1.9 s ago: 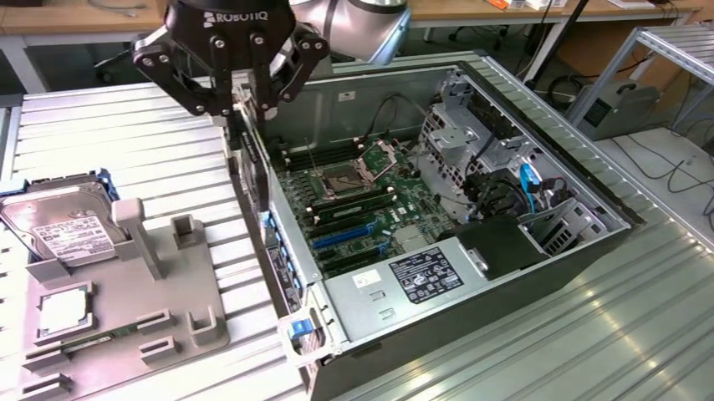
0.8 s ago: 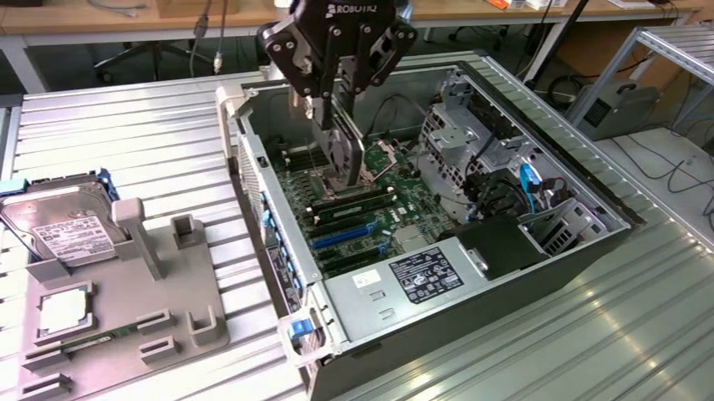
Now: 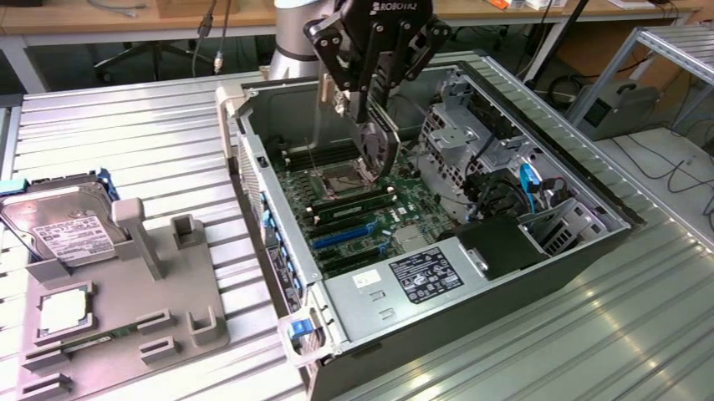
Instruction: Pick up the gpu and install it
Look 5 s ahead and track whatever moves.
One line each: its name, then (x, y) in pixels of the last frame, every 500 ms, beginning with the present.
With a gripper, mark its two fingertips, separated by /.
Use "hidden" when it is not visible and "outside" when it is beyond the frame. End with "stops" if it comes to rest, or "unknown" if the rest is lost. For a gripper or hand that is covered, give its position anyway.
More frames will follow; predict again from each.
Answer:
graphics card with black fan: (366, 120) (388, 115) (411, 109) (428, 105) (442, 102) (450, 100) (457, 98) (464, 97) (472, 95) stops
gripper: (373, 114)/(358, 117) (400, 109)/(385, 112) (422, 105)/(408, 108) (441, 102)/(428, 104) (455, 99)/(442, 101) (466, 97)/(454, 99) (476, 95)/(465, 97) (485, 93)/(473, 96) stops

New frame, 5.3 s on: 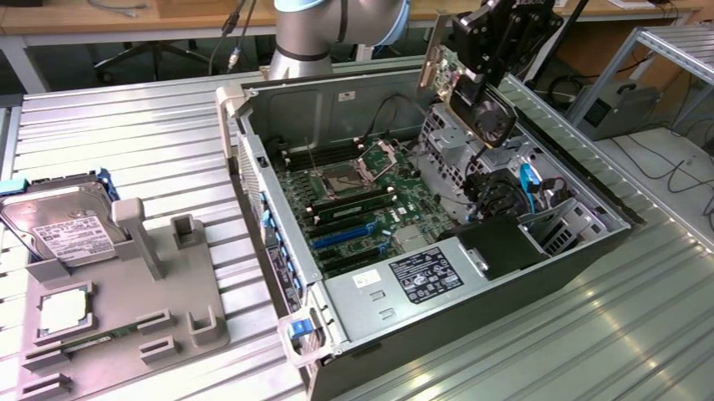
graphics card with black fan: (472, 95) (470, 95) (468, 95) (466, 95) (464, 95) (463, 95) (461, 95) stops

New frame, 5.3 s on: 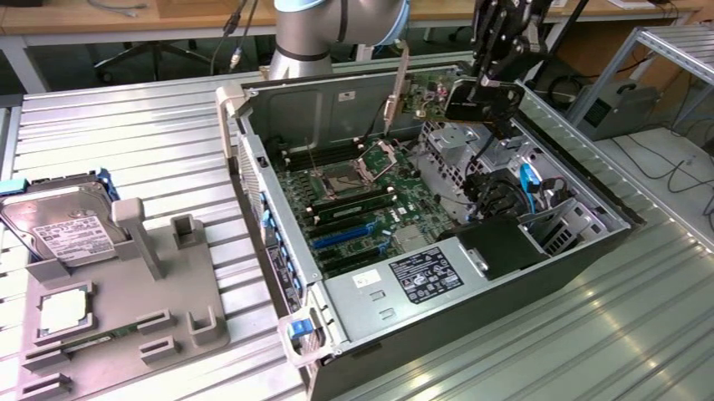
graphics card with black fan: (456, 98) (456, 98) (456, 99) (455, 99) (454, 99) (451, 100) (443, 102) (435, 103) (426, 105) (421, 106) (416, 107)
gripper: (473, 88)/(478, 97) (472, 88)/(478, 97) (470, 87)/(478, 96) (470, 87)/(477, 96) (469, 87)/(476, 96) (464, 87)/(472, 96) (456, 89)/(464, 98) (450, 90)/(458, 99) (443, 91)/(450, 100) (437, 92)/(444, 102) (428, 94)/(435, 104)

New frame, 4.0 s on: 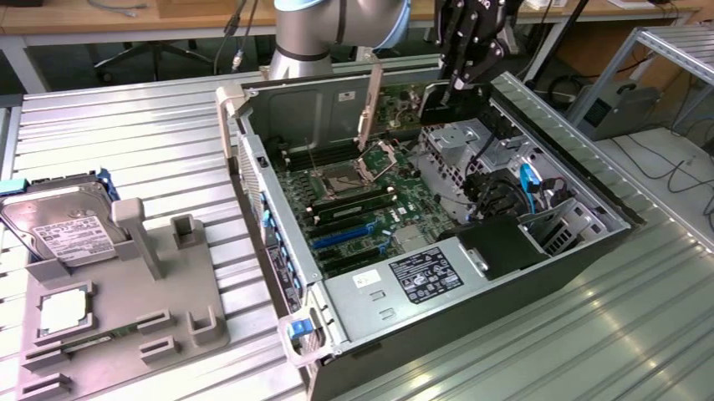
graphics card with black fan: (426, 105) (421, 106) (416, 107) (411, 108) (406, 109) (404, 109) (403, 110) (401, 116) (399, 122) (396, 129) (393, 138)
gripper: (443, 91)/(450, 100) (437, 92)/(444, 102) (428, 94)/(435, 104) (423, 95)/(429, 105) (422, 95)/(429, 105) (421, 95)/(428, 105) (421, 96)/(428, 105) (417, 102)/(424, 112) (415, 109)/(421, 118) (413, 115)/(419, 125) (409, 125)/(415, 134)

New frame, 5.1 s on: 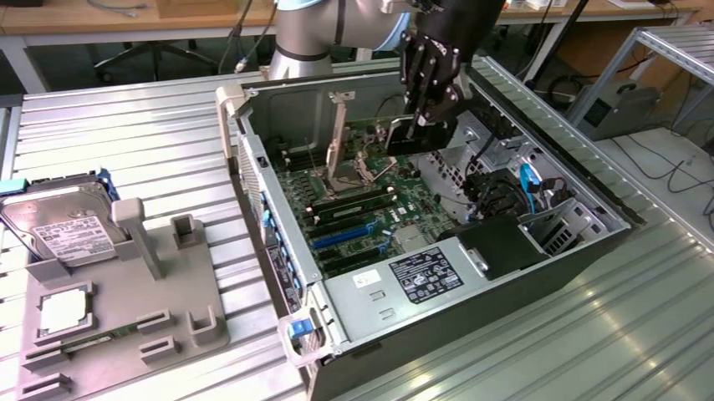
graphics card with black fan: (393, 139) (391, 143) (390, 147) (388, 151) (386, 156) (384, 162) (382, 166) (380, 170) (378, 172) stops
gripper: (409, 126)/(415, 135) (409, 127)/(415, 136) (407, 132)/(412, 142) (405, 137)/(410, 147) (402, 144)/(407, 153) (399, 148)/(405, 157) (396, 153)/(402, 163) (394, 157)/(399, 167) stops

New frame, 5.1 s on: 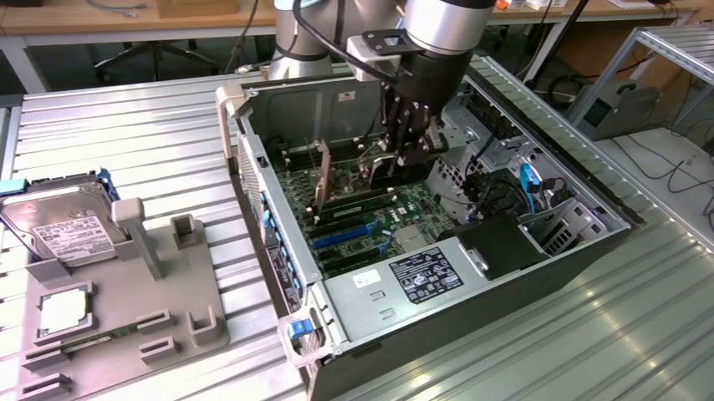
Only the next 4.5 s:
graphics card with black fan: (377, 175) (375, 179) (374, 183) (374, 186) (373, 188) (372, 190) (371, 192) (369, 197) stops
gripper: (391, 162)/(396, 171) (389, 168)/(395, 177) (388, 173)/(393, 182) (386, 175)/(391, 185) (387, 177)/(392, 187) (387, 180)/(392, 189) (386, 183)/(391, 192) (383, 187)/(388, 196) stops

